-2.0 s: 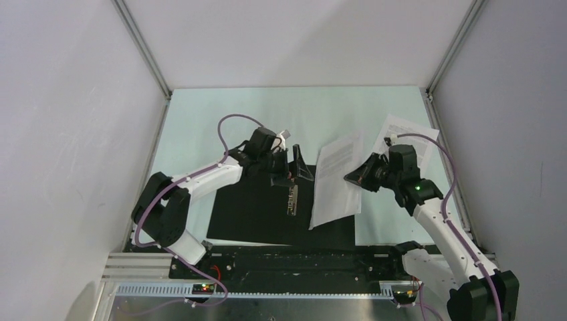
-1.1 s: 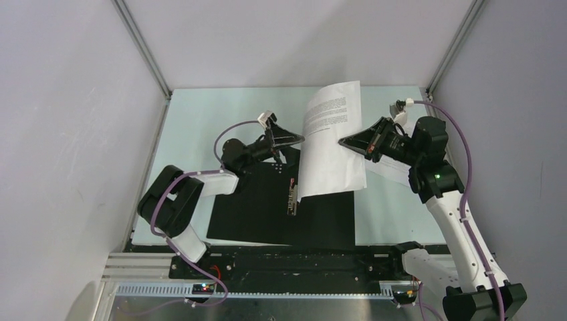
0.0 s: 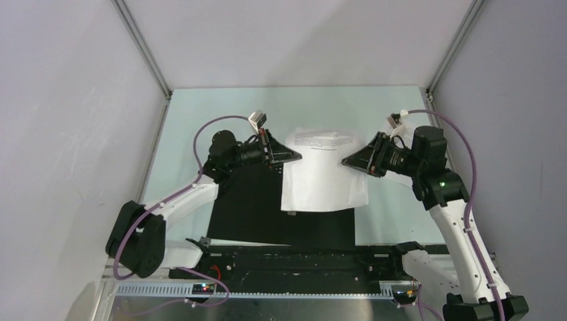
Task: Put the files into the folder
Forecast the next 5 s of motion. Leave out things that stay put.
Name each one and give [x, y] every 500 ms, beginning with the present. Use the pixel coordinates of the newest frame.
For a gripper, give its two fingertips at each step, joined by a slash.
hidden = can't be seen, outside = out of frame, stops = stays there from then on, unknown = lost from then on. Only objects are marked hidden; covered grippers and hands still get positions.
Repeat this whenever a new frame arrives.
stack of printed papers: [324, 172] [315, 181] [315, 179] [315, 185] [308, 181] [317, 189] [323, 201] [325, 204] [322, 205] stops
robot's left gripper: [301, 156]/[301, 156] [296, 175]/[296, 175] [293, 177]/[293, 177] [291, 187]/[291, 187] [289, 182]/[289, 182] [299, 186]/[299, 186] [308, 199]/[308, 199] [308, 202]/[308, 202] [299, 204]/[311, 201] [292, 204]/[308, 203] [284, 207]/[291, 206]
robot's right gripper: [342, 161]/[345, 163] [333, 167]/[337, 174] [331, 159]/[333, 162] [327, 163]/[336, 165] [333, 161]/[335, 162] [337, 169]/[339, 170] [339, 194]/[350, 200] [341, 201]/[352, 207] [346, 200]/[357, 207] stops

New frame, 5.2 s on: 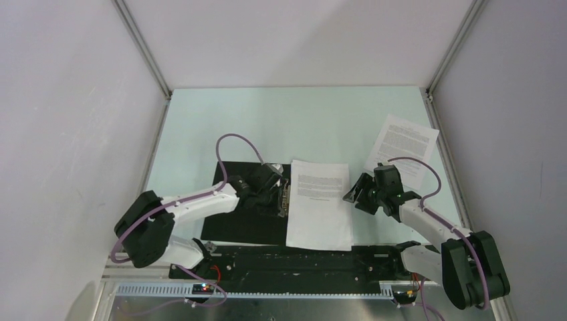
robot's left gripper: [281, 214]/[283, 214] [287, 218]/[287, 218] [289, 217]/[289, 217] [276, 203]/[276, 203] [282, 205]/[282, 205] [283, 205]/[283, 205] [284, 204]/[284, 204] [283, 199]/[283, 199] stops
robot's right gripper: [344, 198]/[355, 205] [345, 198]/[356, 205] [345, 198]/[356, 205] [341, 198]/[352, 205] [337, 200]/[349, 206] [336, 199]/[349, 205] [336, 199]/[351, 205] [338, 193]/[355, 200] [339, 190]/[350, 195] [336, 190]/[347, 194] [338, 188]/[353, 194]

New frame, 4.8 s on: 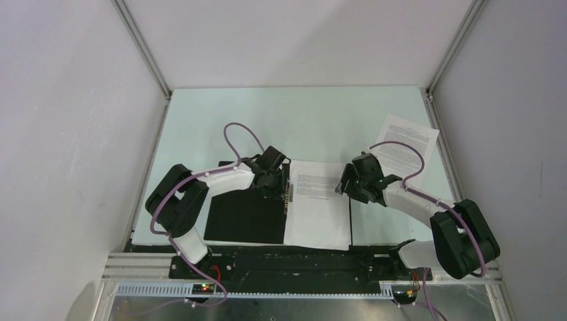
robot's left gripper: [284, 198]/[284, 198] [281, 196]/[282, 196] [294, 235]/[294, 235] [299, 249]/[299, 249] [301, 245]/[301, 245] [303, 240]/[303, 240] [299, 215]/[299, 215] [278, 188]/[278, 188] [281, 190]/[281, 190] stops
robot's right gripper: [337, 190]/[351, 195] [336, 173]/[347, 178] [322, 160]/[326, 161] [317, 157]/[320, 158] [311, 159]/[314, 160] [308, 161]/[312, 162] [311, 143]/[323, 145] [358, 168]/[363, 171] [358, 182]/[361, 184] [349, 176]/[351, 177] [351, 174]/[358, 177]

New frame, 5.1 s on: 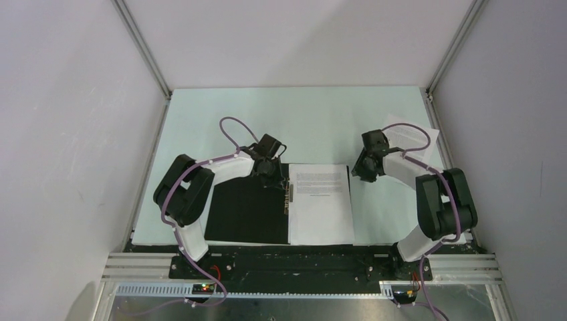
robot's right gripper: [354, 174]/[361, 178] [358, 211]/[360, 212] [347, 221]/[348, 222] [349, 217]/[353, 220] [384, 192]/[393, 205] [414, 187]/[416, 205] [425, 182]/[426, 196] [418, 171]/[422, 185] [403, 165]/[415, 179] [391, 162]/[411, 174] [382, 163]/[389, 167]

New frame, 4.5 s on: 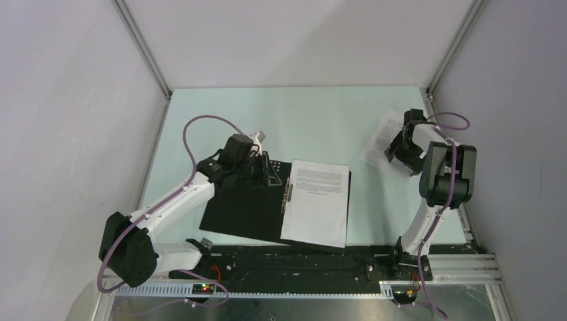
robot's left gripper: [277, 183]/[281, 182] [280, 177]/[283, 177] [295, 155]/[298, 154] [297, 158]/[300, 157] [296, 159]/[299, 158] stops
robot's right gripper: [391, 162]/[411, 175] [383, 163]/[389, 167] [376, 164]/[393, 174] [425, 133]/[435, 153] [426, 120]/[435, 133] [429, 127]/[441, 137] [430, 123]/[440, 129] [429, 122]/[438, 127] [431, 124]/[439, 128] [434, 127]/[442, 131] [427, 125]/[441, 130]

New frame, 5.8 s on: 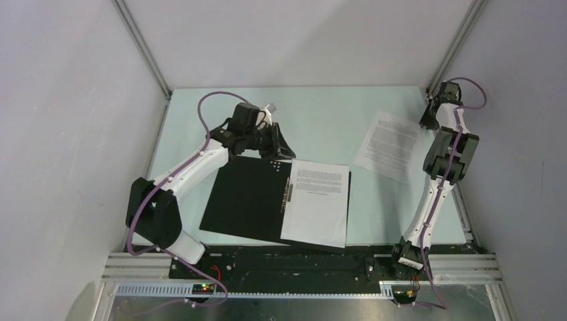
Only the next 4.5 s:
single printed sheet: [390, 146] [387, 145] [389, 125] [377, 145] [369, 163] [369, 178] [369, 188] stops
robot's left gripper: [292, 157]/[295, 156] [291, 157]/[294, 156] [289, 155]/[292, 154] [278, 160]/[282, 159] [270, 168]/[274, 166] [268, 174]/[272, 172] [276, 179]/[281, 177] [303, 211]/[306, 211] [297, 221]/[300, 220] [297, 221]/[300, 220]
robot's right gripper: [423, 126]/[427, 128] [422, 122]/[422, 122] [412, 80]/[412, 80] [387, 86]/[387, 86] [377, 112]/[377, 112] [358, 144]/[377, 153] [334, 184]/[359, 184] [336, 206]/[359, 206] [336, 213]/[352, 215] [339, 215]/[360, 220]

